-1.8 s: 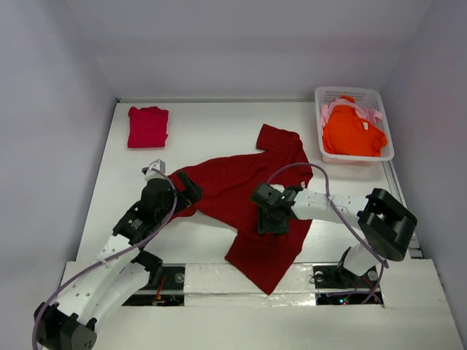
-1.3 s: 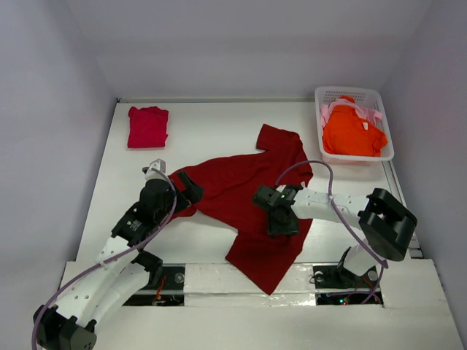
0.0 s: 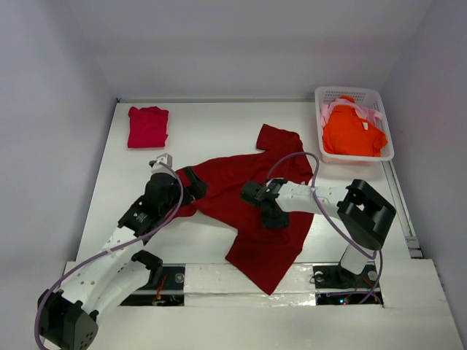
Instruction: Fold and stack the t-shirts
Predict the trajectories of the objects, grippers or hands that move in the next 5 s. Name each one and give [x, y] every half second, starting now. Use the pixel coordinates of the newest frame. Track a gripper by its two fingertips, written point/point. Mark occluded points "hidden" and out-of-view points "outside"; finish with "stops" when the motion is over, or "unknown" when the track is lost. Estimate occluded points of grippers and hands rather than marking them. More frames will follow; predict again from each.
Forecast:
robot's left gripper: [184, 192]/[207, 185] [183, 191]/[206, 184] [183, 190]/[205, 183] [183, 191]/[205, 183] [182, 189]/[205, 182] [183, 182]/[206, 174] [180, 178]/[203, 167] [161, 172]/[182, 157] [163, 176]/[184, 162] [163, 177]/[183, 163] [164, 180]/[183, 166]
robot's right gripper: [273, 226]/[282, 225] [275, 221]/[286, 220] [292, 207]/[306, 208] [299, 210]/[314, 211] [280, 192]/[296, 193] [262, 194]/[278, 196] [257, 199]/[272, 201] [256, 201]/[271, 203] stops

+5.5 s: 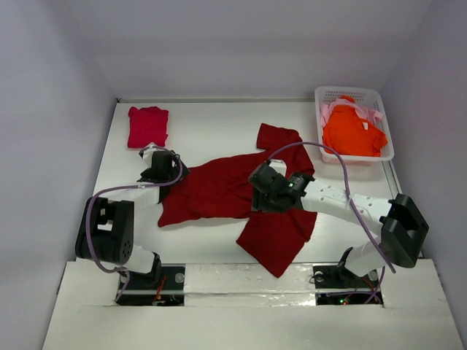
robot's left gripper: [166, 182]/[183, 170] [176, 178]/[176, 177] [173, 173]/[174, 173] [171, 174]/[172, 174] [169, 173]/[170, 172] [173, 162]/[174, 161] [174, 159]/[175, 158] stops
robot's right gripper: [255, 207]/[270, 208] [255, 207]/[270, 208] [252, 213]/[266, 214] [250, 239]/[265, 239] [247, 253]/[262, 253] [252, 261]/[267, 260] [262, 270]/[276, 270] [244, 245]/[259, 244] [240, 247]/[253, 247] [240, 252]/[251, 254] [255, 261]/[267, 263]

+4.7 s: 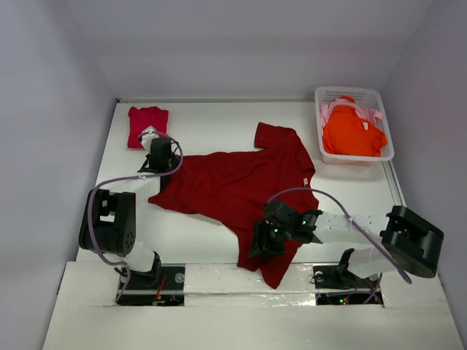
robot's left gripper: [172, 157]/[173, 157] [169, 157]/[170, 157] [167, 157]/[168, 157] [165, 154]/[166, 153] [156, 160]/[176, 145] [150, 161]/[171, 146] [155, 168]/[175, 154] [157, 173]/[177, 159] stops
robot's right gripper: [248, 257]/[260, 259] [255, 262]/[267, 264] [261, 264]/[274, 267] [260, 252]/[274, 253] [257, 246]/[271, 247] [234, 217]/[248, 216] [226, 194]/[239, 193] [226, 198]/[238, 198] [219, 208]/[230, 208] [222, 206]/[233, 208] [243, 207]/[256, 210]

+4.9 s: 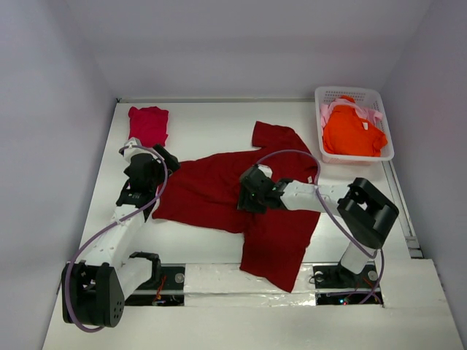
dark red t-shirt: [251, 200] [260, 203] [260, 203] [260, 203] [260, 203] [260, 203] [260, 203] [260, 203] [258, 202] [256, 201] [254, 198]
robot's left gripper: [154, 173]/[174, 158] [154, 173]/[174, 158] [156, 173]/[176, 158] [162, 177]/[180, 163] [164, 181]/[181, 167] [170, 179]/[181, 170] [176, 172]/[177, 172] [176, 168]/[177, 167] [173, 158]/[174, 157] [172, 156]/[173, 156] [160, 150]/[161, 150]
robot's right gripper: [238, 206]/[250, 209] [253, 207]/[266, 210] [248, 188]/[261, 191] [243, 192]/[256, 194] [242, 188]/[256, 190] [243, 188]/[256, 190] [240, 192]/[253, 193] [218, 218]/[231, 217] [214, 230]/[226, 228] [213, 233]/[225, 231] [212, 237]/[224, 235]

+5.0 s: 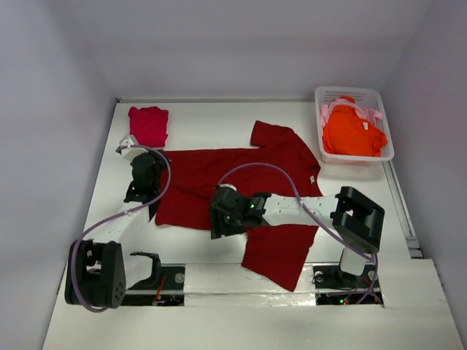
robot's left gripper: [160, 150]/[161, 150] [163, 154]/[163, 154] [163, 160]/[181, 146] [157, 159]/[177, 145] [157, 175]/[177, 160] [156, 181]/[176, 167] [163, 186]/[183, 173] [165, 191]/[184, 177] [165, 200]/[184, 186] [166, 209]/[186, 193] [163, 208]/[183, 191]
robot's right gripper: [212, 237]/[224, 235] [211, 237]/[223, 234] [211, 237]/[223, 234] [217, 228]/[230, 226] [226, 187]/[239, 187] [234, 175]/[246, 176] [226, 175]/[237, 176] [224, 178]/[235, 179] [226, 184]/[237, 185] [226, 184]/[237, 186] [233, 180]/[244, 183]

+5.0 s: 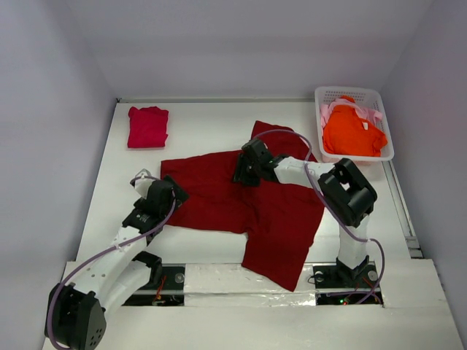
dark red t-shirt: [255, 200] [258, 199] [267, 198] stops
robot's left gripper: [163, 208]/[183, 191] [163, 206]/[182, 190] [164, 206]/[184, 189] [171, 207]/[190, 192] [176, 210]/[192, 196] [182, 214]/[193, 204] [189, 210]/[190, 209] [188, 199]/[189, 199] [186, 200]/[187, 199] [178, 182]/[179, 181] [181, 188]/[182, 188]
robot's right gripper: [233, 180]/[244, 183] [241, 178]/[251, 181] [257, 178]/[267, 181] [260, 179]/[270, 182] [261, 178]/[271, 181] stops

